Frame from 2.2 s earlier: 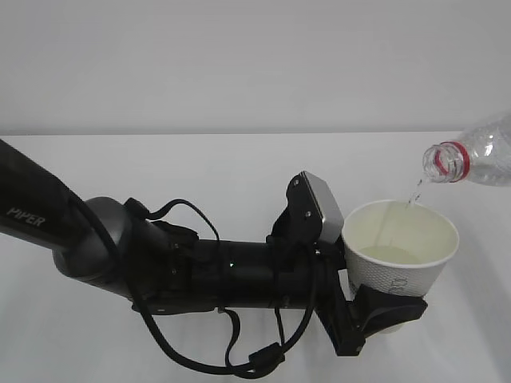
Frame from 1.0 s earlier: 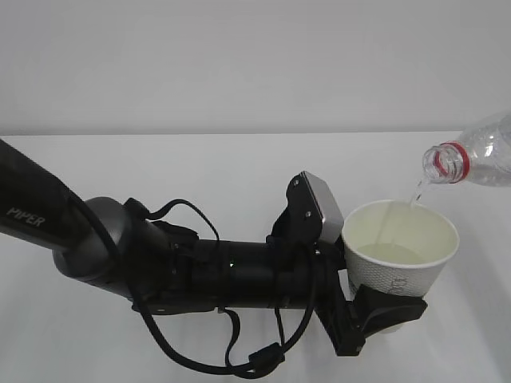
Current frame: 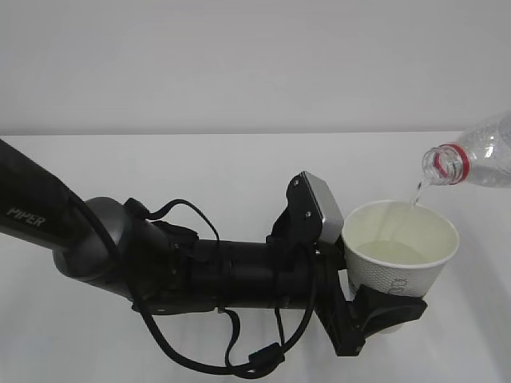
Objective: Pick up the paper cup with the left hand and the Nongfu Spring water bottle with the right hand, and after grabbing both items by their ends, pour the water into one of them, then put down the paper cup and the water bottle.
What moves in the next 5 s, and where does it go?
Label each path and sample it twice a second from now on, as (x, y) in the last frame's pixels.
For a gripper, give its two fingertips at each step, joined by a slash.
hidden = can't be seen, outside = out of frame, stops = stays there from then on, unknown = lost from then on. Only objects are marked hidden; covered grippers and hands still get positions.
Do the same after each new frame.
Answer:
clear plastic water bottle with red neck ring: (476, 154) (476, 154) (476, 154) (476, 152) (477, 150) (477, 149) (477, 148) (477, 147) (478, 145) (478, 144) (482, 127)

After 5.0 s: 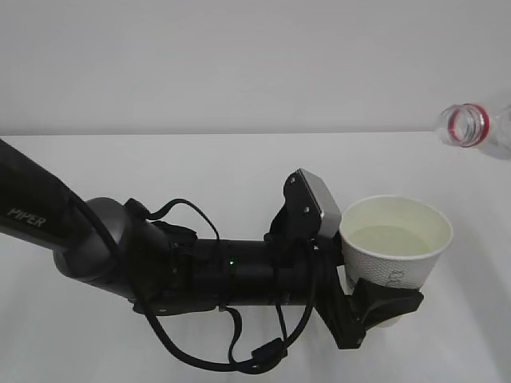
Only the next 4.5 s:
clear plastic water bottle with red neck ring: (482, 125) (490, 102) hidden hidden (509, 185) (502, 191) (496, 190) (489, 190) (484, 174) (482, 158)
robot's left gripper: (395, 263)/(423, 304) (389, 266)/(417, 306) (389, 267)/(417, 306) (389, 267)/(417, 306) (389, 267)/(417, 306) (389, 266)/(417, 306) (389, 266)/(417, 306) (389, 266)/(417, 306) (387, 262)/(415, 298) (387, 260)/(415, 296)
robot's right gripper: outside outside outside outside outside (493, 172)/outside (477, 169)/outside (460, 190)/(497, 189) (448, 183)/(484, 183) (438, 168)/(472, 167)

